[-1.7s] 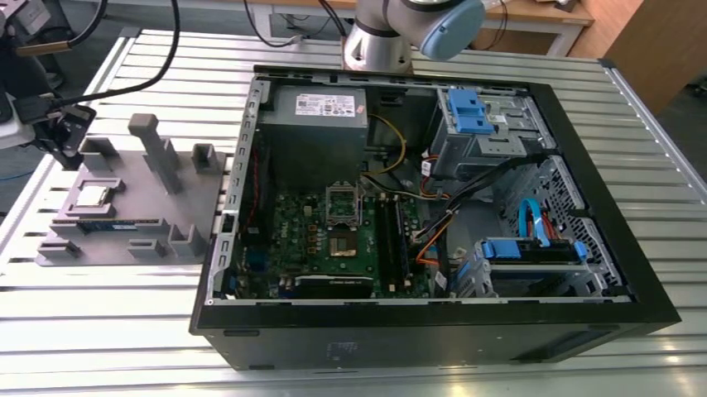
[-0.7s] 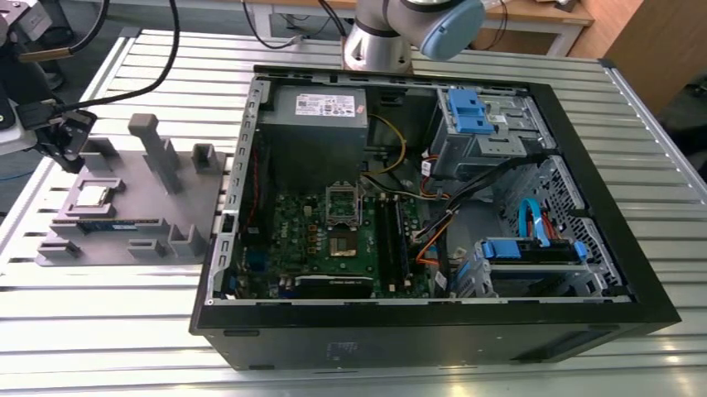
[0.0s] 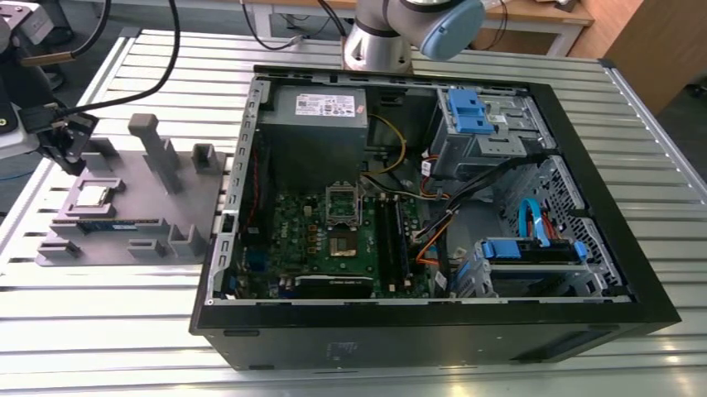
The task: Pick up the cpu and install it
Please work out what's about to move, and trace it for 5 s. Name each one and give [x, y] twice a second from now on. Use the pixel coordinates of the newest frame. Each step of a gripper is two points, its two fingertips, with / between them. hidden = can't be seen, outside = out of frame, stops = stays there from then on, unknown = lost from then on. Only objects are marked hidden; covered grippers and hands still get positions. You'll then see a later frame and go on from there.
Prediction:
gripper: [86, 182]/[86, 182] [86, 182]/[86, 182] [86, 182]/[85, 182] [86, 183]/[85, 183] [86, 183]/[85, 183] [87, 185]/[87, 185] [89, 187]/[89, 187] [93, 191]/[92, 191] [94, 195]/[93, 195] stops

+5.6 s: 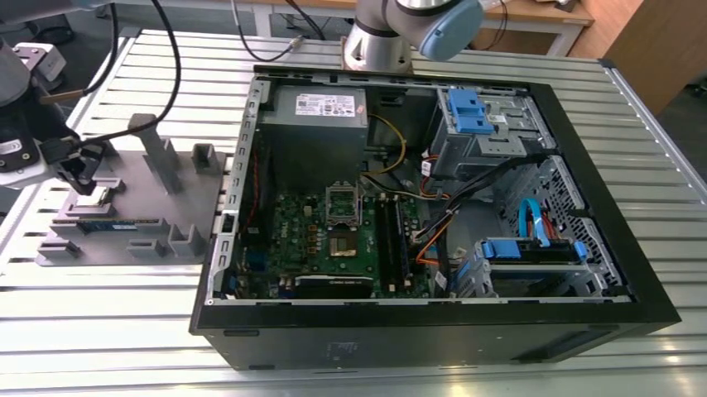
gripper: [98, 201]/[98, 201] [99, 202]/[99, 202] [99, 202]/[99, 202] [100, 203]/[99, 203] [100, 203]/[100, 203] [100, 203]/[100, 203] [106, 204]/[93, 204] [110, 203]/[85, 203] [114, 203]/[80, 203] stops

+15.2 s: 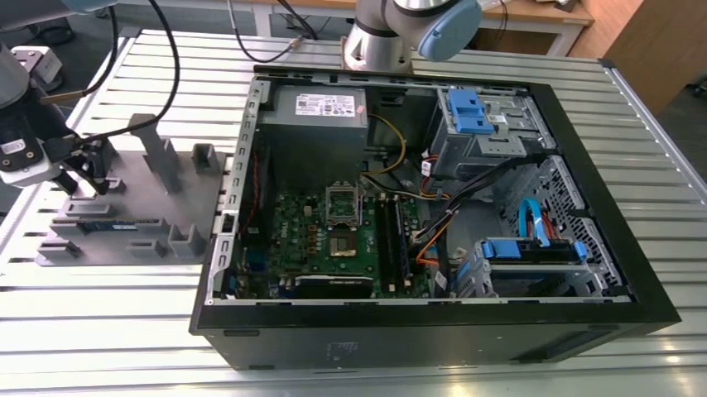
silver square CPU chip: [87, 189] [84, 185] [79, 179] [73, 172] [67, 165] [58, 156] [50, 147] [46, 143] [46, 143] [45, 142] [40, 137]
gripper: [111, 200]/[85, 201] [110, 198]/[83, 198] [105, 192]/[78, 193] [100, 186]/[72, 187] [91, 175]/[63, 176] [81, 163]/[51, 164] [76, 157]/[46, 158] [76, 157]/[45, 158] [76, 157]/[45, 158] [75, 155]/[44, 156] [71, 151]/[40, 152]

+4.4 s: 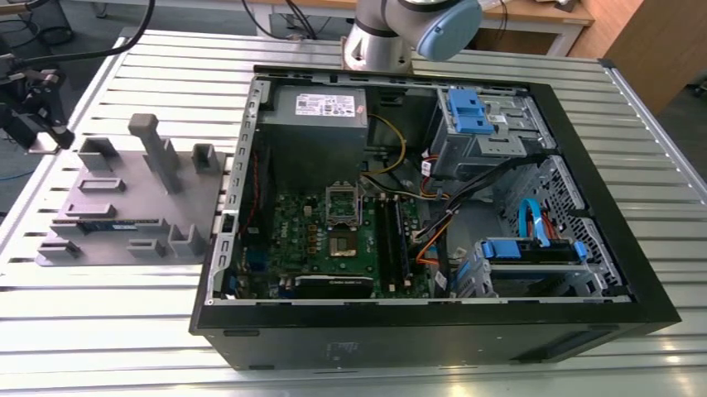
silver square CPU chip: [45, 142] [41, 138] [36, 132] [34, 130] [31, 128] [29, 126] [29, 126] [29, 126] [28, 125] [27, 123] [20, 115]
gripper: [75, 156]/[44, 157] [72, 152]/[41, 153] [67, 147]/[36, 148] [64, 143]/[33, 144] [64, 143]/[32, 143] [62, 141]/[30, 142] [62, 140]/[30, 141] [62, 140]/[30, 141] [62, 140]/[30, 141] [60, 138]/[28, 139] [55, 132]/[22, 133]

